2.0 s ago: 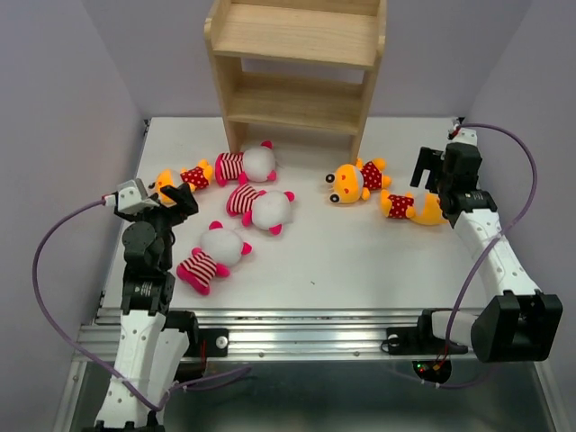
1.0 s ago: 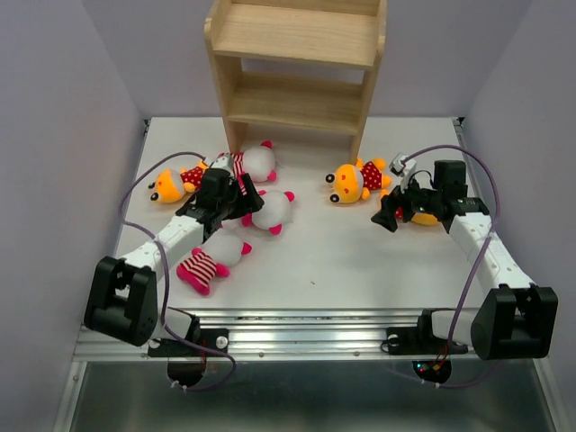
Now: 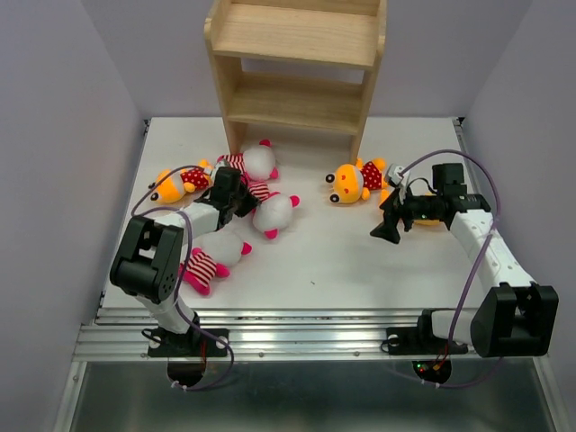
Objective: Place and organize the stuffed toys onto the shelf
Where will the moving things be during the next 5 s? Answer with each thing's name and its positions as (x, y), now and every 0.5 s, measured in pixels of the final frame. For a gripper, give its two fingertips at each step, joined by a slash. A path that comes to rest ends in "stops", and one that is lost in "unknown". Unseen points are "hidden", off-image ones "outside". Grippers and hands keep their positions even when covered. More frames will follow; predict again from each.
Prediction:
white and pink striped plush: (266, 206) (294, 212) (303, 200) (306, 185) (312, 149) (327, 107) (328, 94) (333, 95) (334, 95) (333, 96) (327, 99)
robot's left gripper: (259, 202)/(259, 202) (292, 205)/(292, 205) (294, 196)/(294, 196) (293, 194)/(293, 194) (277, 203)/(283, 185) (242, 206)/(259, 190) (237, 208)/(255, 193) stops
robot's right gripper: (369, 232)/(379, 208) (327, 247)/(332, 225) (311, 203)/(327, 198) (316, 202)/(316, 202) (323, 158)/(323, 157) (332, 116)/(332, 116) (337, 101)/(337, 101) (343, 100)/(345, 98) (342, 101)/(346, 97) (336, 107)/(347, 96) (326, 112)/(345, 93)

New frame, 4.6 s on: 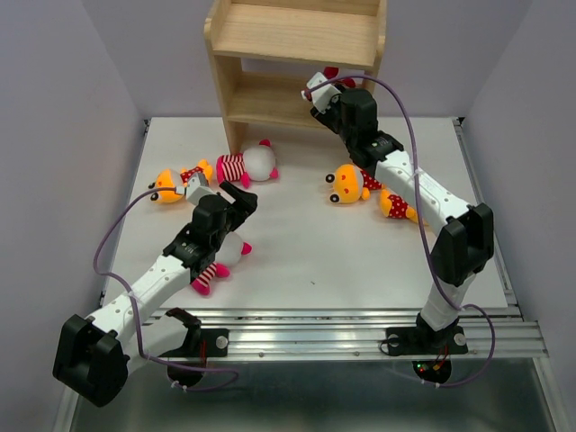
white and pink striped plush: (333, 96) (325, 100) (319, 104) (319, 104) (319, 104) (315, 104) (324, 100) (340, 97) (343, 99) stops
robot's right gripper: (334, 109)/(346, 97) (322, 112)/(343, 93) (322, 105)/(343, 91) (320, 113)/(340, 103) (327, 109)/(327, 109) (324, 107)/(324, 107) (331, 104)/(331, 104) (341, 102)/(341, 102) (339, 113)/(345, 103) (330, 115)/(347, 92) (297, 149)/(310, 115)

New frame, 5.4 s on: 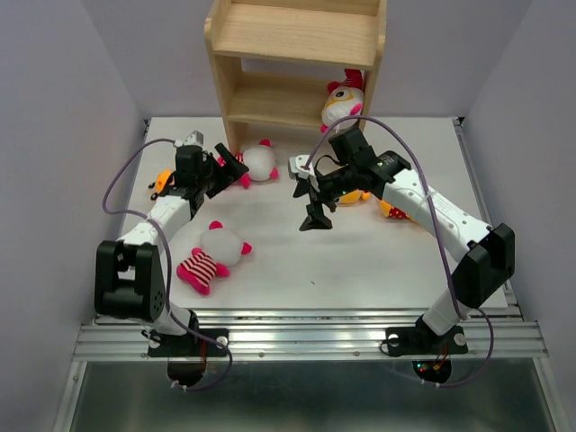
white and pink striped plush: (248, 164) (248, 164) (251, 172) (269, 192) (287, 205) (290, 209) (291, 216) (290, 217) (284, 205) (271, 162) (276, 110)
robot's left gripper: (227, 182)/(247, 169) (226, 183)/(240, 166) (235, 175)/(235, 175) (257, 202)/(257, 202) (270, 205)/(270, 205) (272, 212)/(272, 212) (275, 218)/(275, 218) (275, 218)/(275, 218) (262, 201)/(273, 196) (205, 180)/(230, 173) (197, 196)/(221, 186)
robot's right gripper: (299, 229)/(294, 198) (304, 237)/(301, 208) (306, 236)/(305, 208) (310, 242)/(305, 212) (317, 238)/(305, 205) (322, 244)/(302, 219) (313, 227)/(297, 203) (310, 227)/(300, 213) (297, 218)/(297, 217) (281, 179)/(281, 178) (286, 121)/(287, 120)

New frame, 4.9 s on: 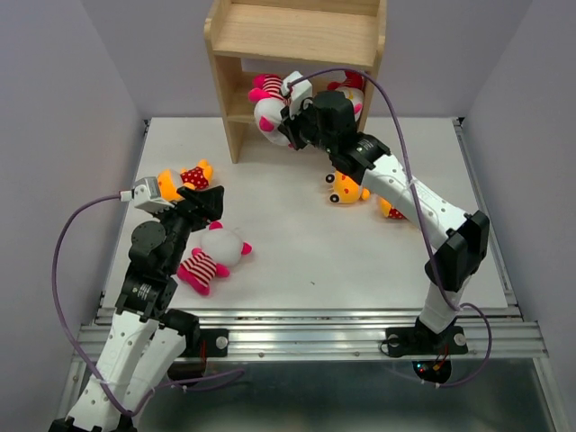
white and pink striped plush: (275, 111) (285, 104) (290, 99) (292, 98) (296, 99) (306, 101) stops
white and pink striped plush: (213, 257) (213, 257) (213, 257) (213, 257) (213, 257) (213, 257) (213, 257) (213, 257) (216, 257) (249, 228) (277, 210)
robot's left gripper: (197, 195)/(221, 186) (204, 197)/(227, 187) (210, 197)/(233, 187) (217, 196)/(238, 187) (224, 193)/(246, 184) (244, 165)/(267, 158) (238, 167)/(263, 162) (213, 212)/(235, 200) (228, 248)/(229, 247) (260, 219)/(260, 219) (287, 207)/(287, 207)
robot's right gripper: (283, 124)/(284, 123) (292, 113)/(293, 112) (291, 110)/(299, 107) (289, 114)/(309, 106) (286, 112)/(312, 98) (306, 110)/(333, 85) (327, 127)/(348, 100) (313, 235)/(306, 205) (315, 242)/(310, 213) (311, 235)/(306, 207) (285, 202)/(297, 189)

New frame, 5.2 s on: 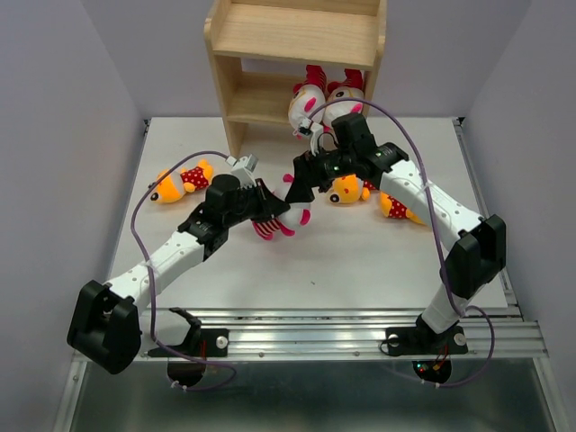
white and pink striped plush: (283, 208) (285, 200) (285, 187) (265, 161) (259, 142) (252, 112) (257, 101) stops
robot's left gripper: (288, 205)/(288, 205) (289, 199)/(289, 199) (263, 200)/(285, 197) (214, 197)/(243, 191) (212, 211)/(239, 204) (212, 215)/(236, 207) (214, 218)/(237, 209) (217, 217)/(239, 209) (232, 206)/(255, 197) (238, 158)/(255, 145) (252, 132)/(263, 115)
robot's right gripper: (285, 200)/(299, 188) (289, 199)/(303, 186) (291, 187)/(291, 186) (274, 168)/(273, 165) (271, 151)/(270, 149) (261, 121)/(260, 119) (268, 117)/(262, 105) (275, 130)/(265, 102) (280, 166)/(278, 126) (357, 191)/(366, 173) (357, 206)/(365, 192)

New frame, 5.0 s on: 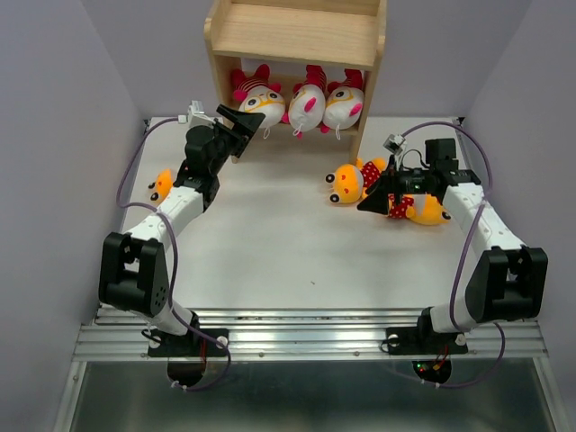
white and pink striped plush: (259, 101) (259, 99) (257, 100) (261, 99) (270, 96) stops
robot's left gripper: (252, 132)/(263, 114) (256, 125)/(261, 109) (254, 118)/(254, 118) (253, 115)/(253, 115) (261, 112)/(261, 112) (267, 119)/(259, 102) (262, 126)/(255, 106) (256, 131)/(252, 112) (227, 141)/(241, 132) (209, 180)/(231, 175) (224, 192)/(243, 186)
robot's right gripper: (357, 206)/(365, 192) (358, 204)/(367, 191) (358, 204)/(366, 190) (358, 204)/(366, 191) (358, 204)/(366, 191) (358, 204)/(366, 191) (358, 204)/(366, 191) (359, 202)/(371, 189) (373, 189)/(396, 179) (418, 198)/(441, 178) (427, 204)/(430, 202)

